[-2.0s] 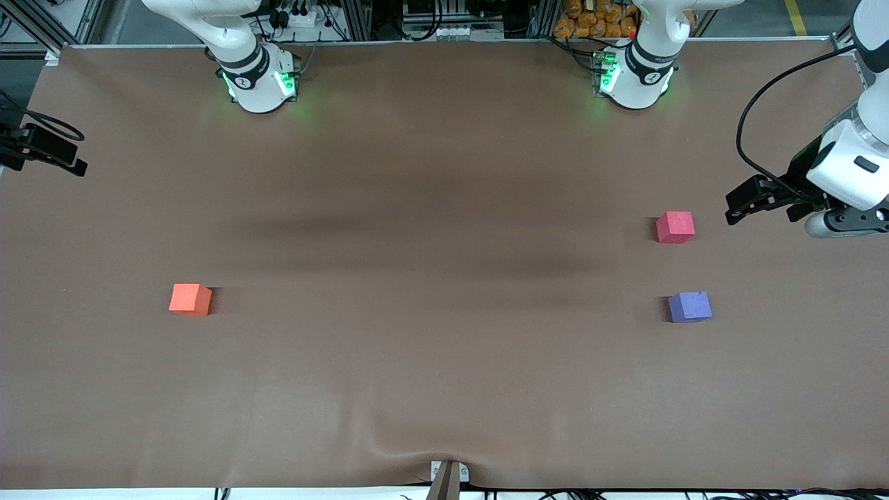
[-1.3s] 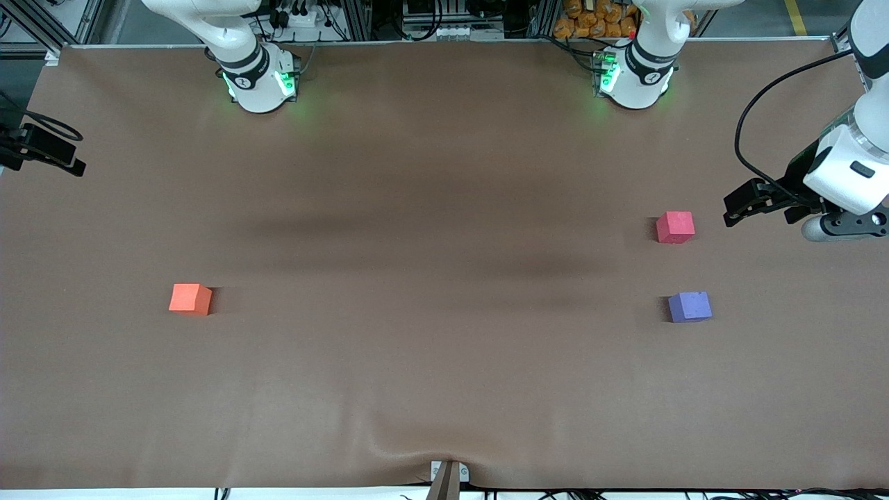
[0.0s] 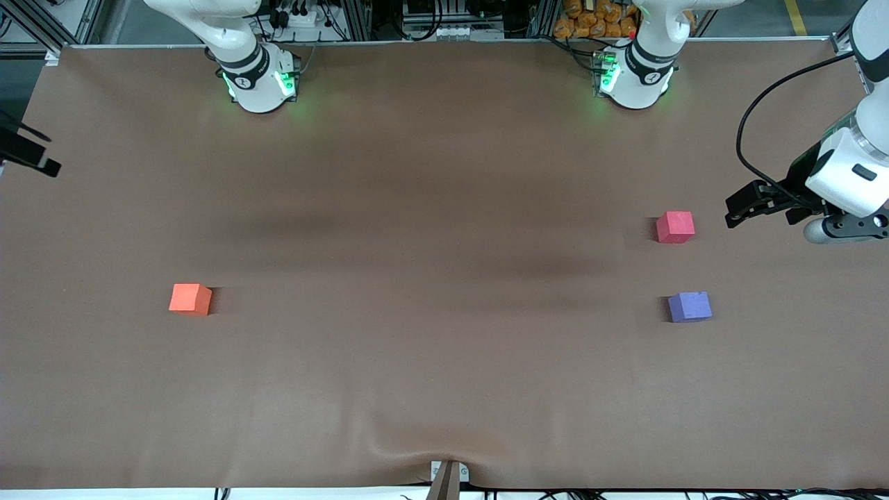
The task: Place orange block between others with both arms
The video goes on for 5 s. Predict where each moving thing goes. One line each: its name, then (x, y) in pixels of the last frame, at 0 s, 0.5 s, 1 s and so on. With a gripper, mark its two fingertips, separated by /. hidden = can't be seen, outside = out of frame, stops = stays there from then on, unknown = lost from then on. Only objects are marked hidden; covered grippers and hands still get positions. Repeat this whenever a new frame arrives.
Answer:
robot's right gripper: (5, 163)/(57, 171) (20, 176)/(68, 184) (59, 208)/(102, 218) (81, 223)/(121, 234) (107, 267)/(146, 276) (136, 292)/(174, 298) (153, 305)/(190, 310) (159, 306)/(196, 309) (164, 301)/(200, 303) (166, 299)/(202, 300) (171, 299)/(202, 300)

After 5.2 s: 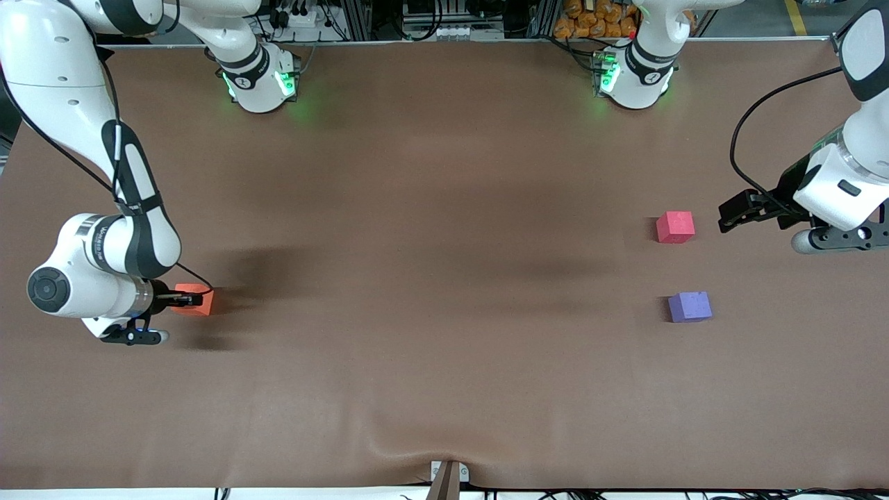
orange block: (193, 299) (192, 299) (213, 288) (328, 270) (399, 263) (411, 261) stops
robot's left gripper: (723, 228)/(777, 224) (723, 228)/(777, 225) (723, 228)/(777, 225) (723, 229)/(777, 225) (723, 229)/(777, 225) (722, 229)/(776, 226) (721, 229)/(774, 226) (703, 231)/(754, 230) (641, 240)/(691, 236) (570, 252)/(618, 247) (494, 264)/(538, 261)
robot's right gripper: (176, 299)/(199, 300) (176, 299)/(197, 300) (196, 286)/(216, 289) (317, 266)/(337, 271) (387, 261)/(406, 263) (401, 260)/(421, 262) (387, 262)/(424, 267) (332, 271)/(373, 280) (255, 275)/(297, 282) (181, 248)/(226, 248) (158, 227)/(202, 220)

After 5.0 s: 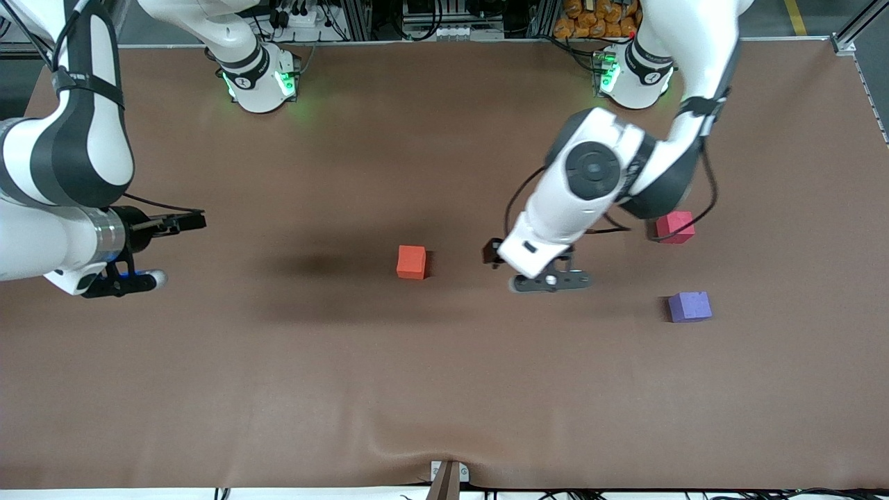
orange block: (411, 261) (411, 261) (411, 261) (411, 261) (411, 261) (411, 261) (411, 262) (410, 263) (418, 267) (455, 280) (526, 292)
robot's left gripper: (493, 264)/(537, 261) (440, 257)/(481, 255) (420, 253)/(459, 249) (405, 256)/(443, 253) (399, 257)/(436, 256) (393, 254)/(430, 256) (393, 254)/(430, 257) (398, 258)/(427, 261) (402, 263)/(424, 265) (437, 278)/(461, 276) (515, 293)/(539, 290)
robot's right gripper: (158, 227)/(202, 220) (131, 203)/(172, 191) (140, 204)/(180, 192) (111, 211)/(154, 199) (79, 225)/(127, 220) (38, 252)/(91, 251) (27, 255)/(81, 255) (10, 242)/(74, 235) (24, 212)/(78, 216) (39, 206)/(91, 210) (40, 207)/(92, 210)

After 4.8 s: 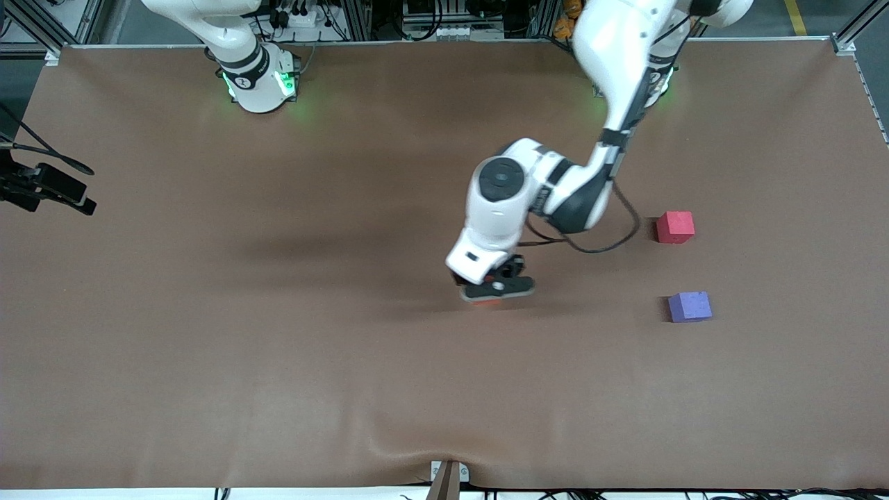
orange block: (486, 290) (572, 293) (643, 286) (682, 267) (687, 261) (690, 260) (685, 261) stops
robot's left gripper: (473, 287)/(497, 284) (560, 294)/(584, 291) (644, 294)/(668, 290) (671, 268)/(695, 266) (678, 260)/(701, 260) (680, 259)/(703, 259) (675, 261)/(697, 261) (670, 263)/(692, 263) (665, 263)/(695, 263) (671, 268)/(708, 268) (692, 273)/(735, 274)
robot's right gripper: (39, 207)/(92, 210) (46, 202)/(98, 204) (54, 196)/(107, 197) (50, 192)/(107, 191) (41, 188)/(100, 186) (38, 186)/(98, 184) (41, 191)/(97, 192) (34, 194)/(89, 197) stops

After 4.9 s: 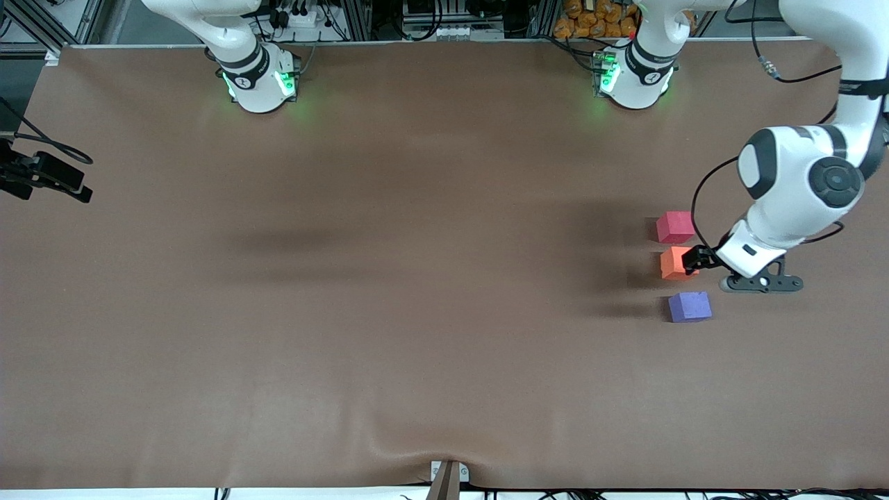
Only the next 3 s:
robot's left gripper: (689, 272)/(731, 272) (698, 275)/(744, 278) (726, 259)/(779, 262) (753, 205)/(813, 209) (776, 152)/(840, 153) (776, 154)/(837, 155) (768, 168)/(827, 168)

